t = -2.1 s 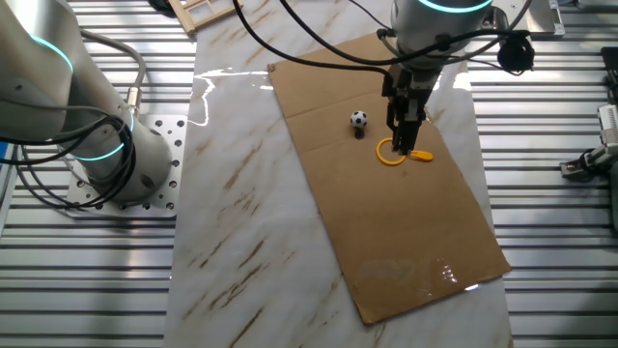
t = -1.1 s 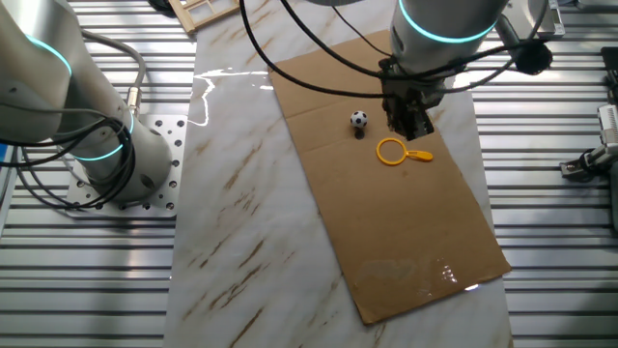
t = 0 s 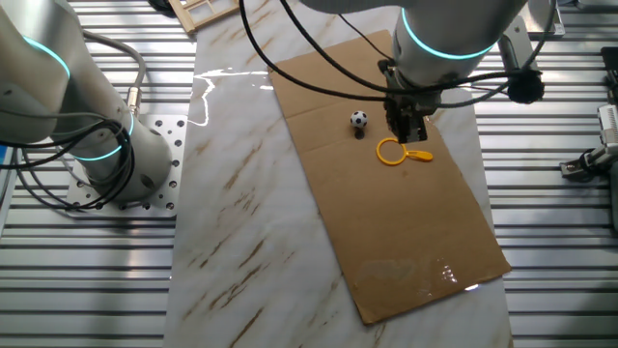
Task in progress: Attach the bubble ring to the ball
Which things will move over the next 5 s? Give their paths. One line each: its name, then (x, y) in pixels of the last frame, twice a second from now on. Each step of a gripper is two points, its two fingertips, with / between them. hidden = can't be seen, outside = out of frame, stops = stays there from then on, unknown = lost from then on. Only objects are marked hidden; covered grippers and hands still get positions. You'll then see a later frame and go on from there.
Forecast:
gripper: (394, 125)/(394, 125) (394, 125)/(394, 125) (394, 125)/(394, 125) (395, 127)/(395, 127) (413, 137)/(413, 137) (432, 144)/(432, 144) (432, 144)/(432, 144) (432, 140)/(433, 149) (438, 143)/(438, 162) (431, 151)/(432, 168) (428, 151)/(428, 161)

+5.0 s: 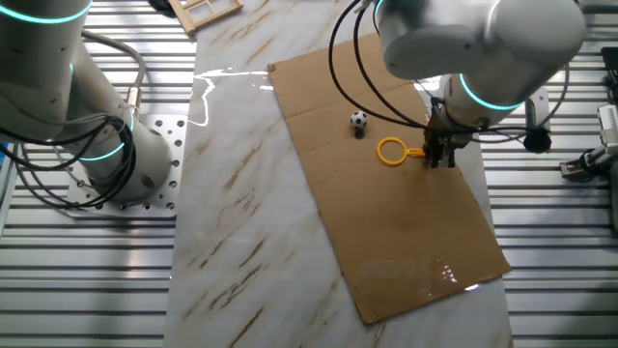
yellow bubble ring with handle: (404, 152) (403, 151) (402, 151) (399, 145) (395, 138) (389, 135) (384, 133) (381, 127) (380, 115) (373, 114) (369, 114)
gripper: (428, 151)/(428, 161) (426, 148)/(426, 157) (425, 148)/(426, 155) (424, 146)/(424, 152) (417, 133)/(417, 139) (405, 129)/(405, 135) (406, 129)/(406, 135) (404, 122)/(405, 128) (402, 112)/(403, 118) (393, 112)/(394, 118) (391, 112)/(391, 118)

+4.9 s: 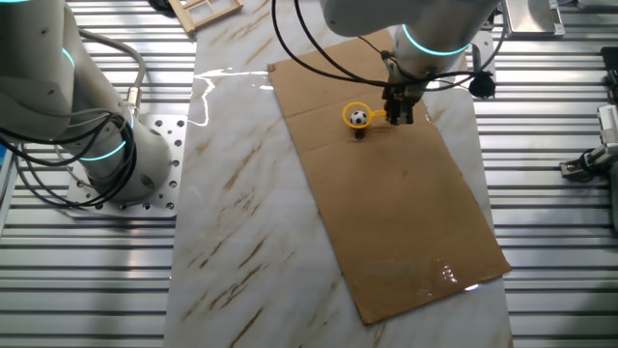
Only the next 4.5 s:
gripper: (390, 112)/(390, 118) (389, 113)/(389, 118) (389, 115)/(389, 121) (389, 116)/(389, 122) (389, 116)/(389, 123) (389, 116)/(390, 125) (390, 128)/(390, 131) (392, 134)/(392, 134) (393, 135)/(393, 135) (395, 153)/(395, 153)

